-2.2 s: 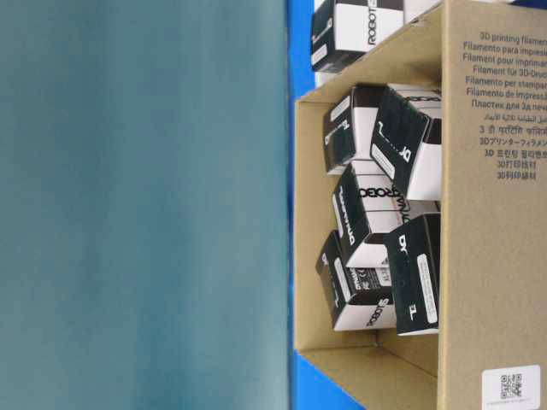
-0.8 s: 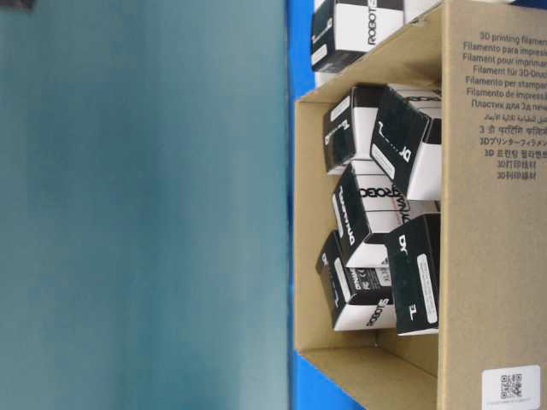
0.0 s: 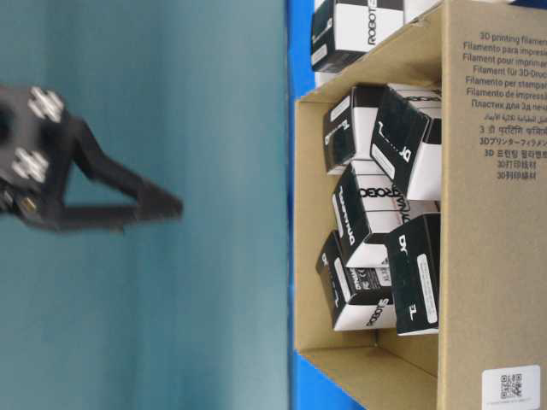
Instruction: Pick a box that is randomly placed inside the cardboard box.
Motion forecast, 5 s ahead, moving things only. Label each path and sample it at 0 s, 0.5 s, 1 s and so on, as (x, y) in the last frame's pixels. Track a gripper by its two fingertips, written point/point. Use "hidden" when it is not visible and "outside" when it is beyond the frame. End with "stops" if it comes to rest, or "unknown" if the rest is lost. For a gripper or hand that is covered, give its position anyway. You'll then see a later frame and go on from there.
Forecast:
black and white Dynamixel box: (359, 282) (359, 282) (359, 282) (359, 282) (359, 282) (359, 282) (359, 282) (359, 282) (359, 282) (364, 303) (360, 303)
robot's right gripper: (172, 201)/(172, 201) (254, 287)/(247, 292) (323, 290)/(271, 317) (309, 323)/(265, 339) (312, 322)/(283, 328) (354, 294)/(320, 316) (355, 297)/(316, 325) (377, 285)/(333, 323) (386, 273)/(341, 311) (380, 299)/(349, 323) (375, 325)/(344, 339)

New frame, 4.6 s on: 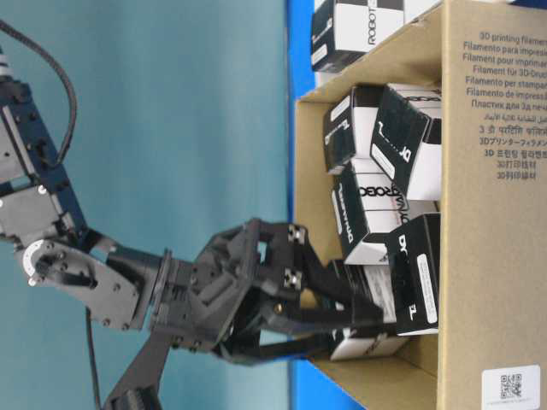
black and white Dynamixel box: (366, 309) (359, 302) (214, 271) (82, 211) (59, 55) hidden hidden hidden hidden hidden hidden
robot's right gripper: (378, 317)/(346, 340) (375, 320)/(345, 335) (221, 325)/(204, 336) (42, 237)/(50, 253) (15, 27)/(27, 59) outside outside outside outside outside outside

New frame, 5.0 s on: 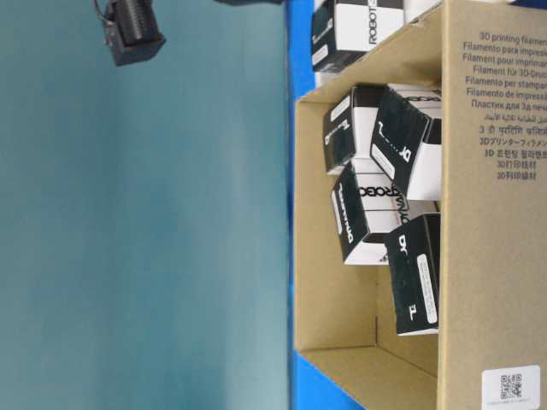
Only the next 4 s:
robot's right gripper: outside outside (87, 6)/(77, 21) outside outside outside outside outside outside

